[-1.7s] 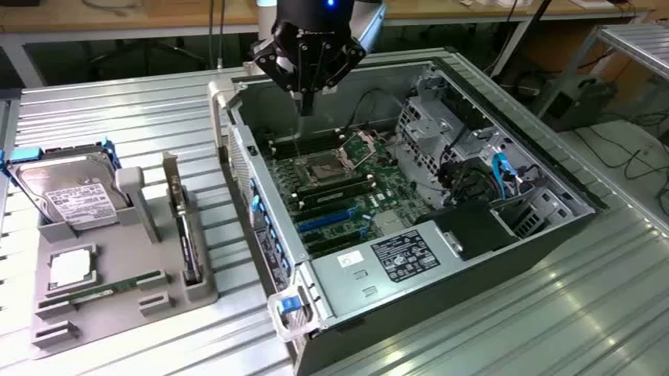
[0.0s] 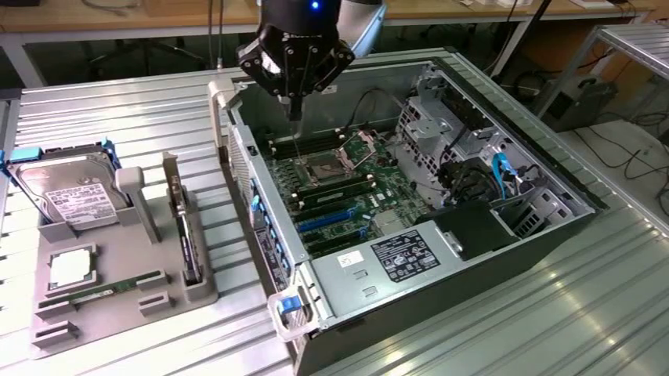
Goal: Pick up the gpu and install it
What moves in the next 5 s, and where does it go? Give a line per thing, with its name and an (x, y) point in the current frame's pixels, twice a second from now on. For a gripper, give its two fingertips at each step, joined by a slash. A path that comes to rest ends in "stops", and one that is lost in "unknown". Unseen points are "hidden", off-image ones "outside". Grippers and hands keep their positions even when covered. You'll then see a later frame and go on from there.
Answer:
gripper: (295, 117)/(295, 117) (278, 123)/(278, 123) (258, 131)/(258, 131) (238, 137)/(237, 137) (217, 146)/(217, 146) (196, 155)/(195, 155) (177, 164)/(176, 165) (177, 164)/(176, 164) (177, 164)/(176, 164) (178, 164)/(175, 165) (189, 162)/(164, 166)

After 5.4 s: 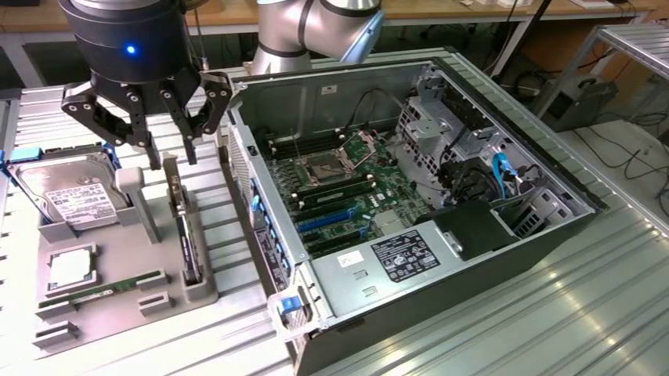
gripper: (192, 162)/(161, 167) (186, 170)/(156, 176) (186, 178)/(156, 183) (187, 184)/(157, 190) (188, 191)/(159, 197) (189, 197)/(161, 203) (189, 204)/(161, 209) (190, 209)/(163, 215) (192, 214)/(165, 220) (193, 219)/(167, 225) (194, 223)/(168, 229)

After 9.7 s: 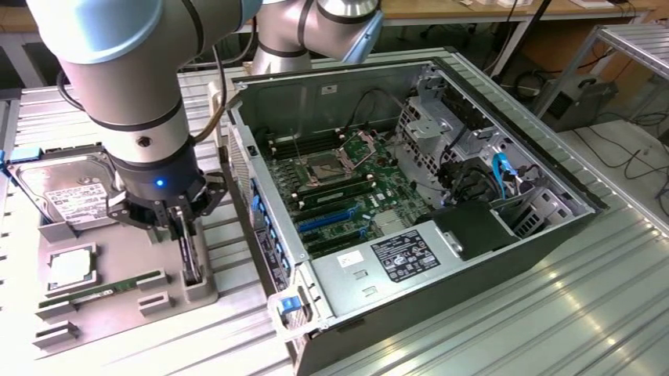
graphics card: (184, 233) (182, 229) (180, 224) (177, 215) (175, 204) (173, 192) (175, 179) (188, 164) (210, 153) (234, 147) (260, 145)
gripper: (192, 233)/(179, 236) (190, 229)/(178, 232) (188, 221)/(175, 224) (184, 209)/(171, 212) (182, 198)/(167, 201) (181, 187)/(166, 190) (182, 176)/(166, 179) (191, 164)/(174, 167) (217, 141)/(200, 144) (240, 130)/(223, 133) (264, 125)/(248, 128)

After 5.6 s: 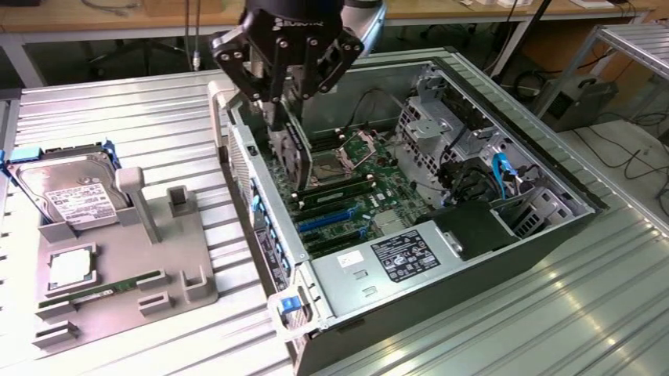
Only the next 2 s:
graphics card: (292, 143) (308, 143) (325, 144) (342, 144) (358, 144)
gripper: (291, 125)/(276, 127) (316, 127)/(302, 130) (333, 129)/(320, 131) (348, 130)/(336, 132) (362, 132)/(351, 134)

